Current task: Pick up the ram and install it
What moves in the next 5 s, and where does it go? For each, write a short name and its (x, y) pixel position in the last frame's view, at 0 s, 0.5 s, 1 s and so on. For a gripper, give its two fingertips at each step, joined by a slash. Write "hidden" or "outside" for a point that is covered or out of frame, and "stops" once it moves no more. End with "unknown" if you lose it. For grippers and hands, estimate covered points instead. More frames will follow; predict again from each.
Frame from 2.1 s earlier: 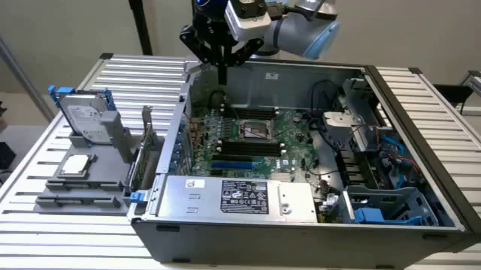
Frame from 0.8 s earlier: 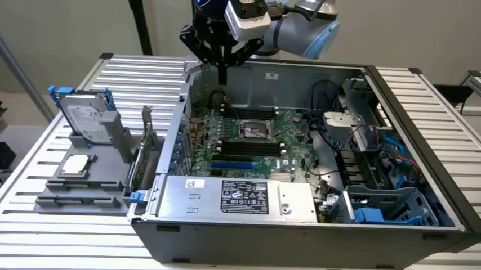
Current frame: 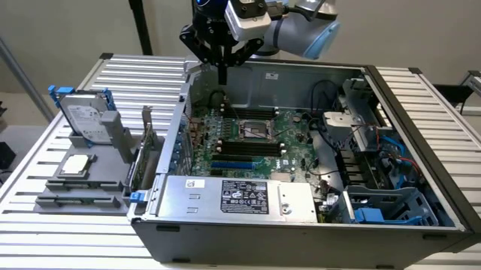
gripper: (223, 81)/(223, 81) (221, 81)/(220, 81) (212, 84)/(212, 84) (204, 87)/(204, 87) (196, 91)/(196, 91) (188, 95)/(188, 95) (180, 100)/(179, 100) (170, 105)/(170, 105) (160, 109)/(160, 109) (150, 114)/(149, 114) (135, 117)/(135, 117)

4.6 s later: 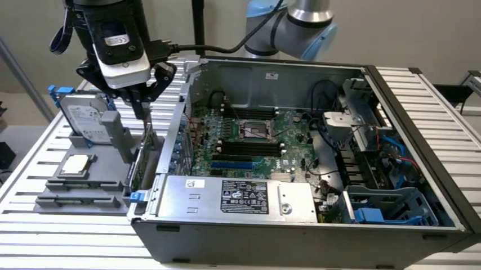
gripper: (147, 115)/(147, 115) (132, 118)/(132, 118) (117, 120)/(117, 120) (102, 122)/(101, 122) (86, 124)/(86, 124) (70, 126)/(70, 126) (60, 129)/(60, 129) (51, 132)/(51, 132) (43, 135)/(43, 135) stops

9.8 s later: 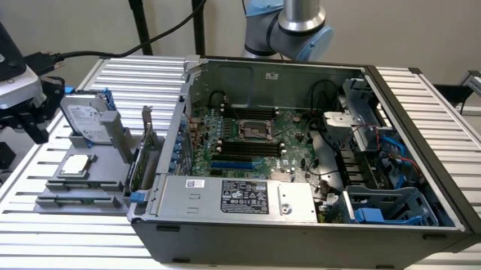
gripper: (44, 139)/(44, 139) (45, 140)/(45, 140) (45, 141)/(45, 141) (46, 142)/(46, 142) (46, 143)/(46, 143) (47, 144)/(46, 144) (47, 145)/(46, 145) (47, 146)/(47, 146) stops

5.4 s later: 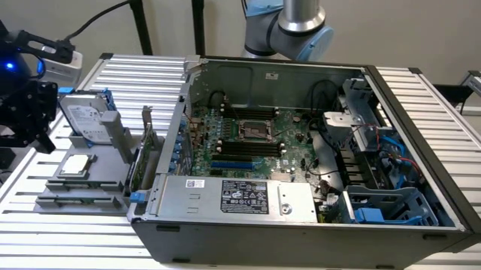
gripper: (48, 150)/(48, 150) (48, 151)/(48, 151) (49, 151)/(49, 152) (50, 152)/(49, 152) (51, 151)/(49, 154) (54, 147)/(45, 160) (56, 151)/(47, 164) (59, 155)/(50, 169) (61, 159)/(52, 172) (63, 163)/(55, 176) (65, 166)/(57, 180)

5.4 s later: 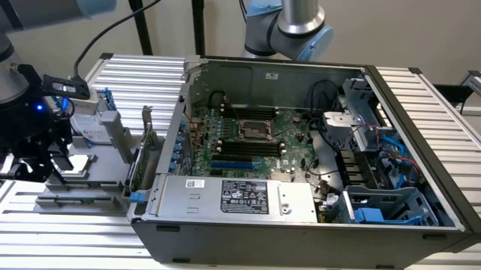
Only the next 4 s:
gripper: (67, 169)/(59, 182) (69, 172)/(61, 185) (71, 175)/(64, 188) (73, 178)/(66, 191) (75, 181)/(68, 194) (77, 184)/(70, 197) (79, 186)/(73, 199) (81, 189)/(75, 202) (83, 191)/(77, 204)

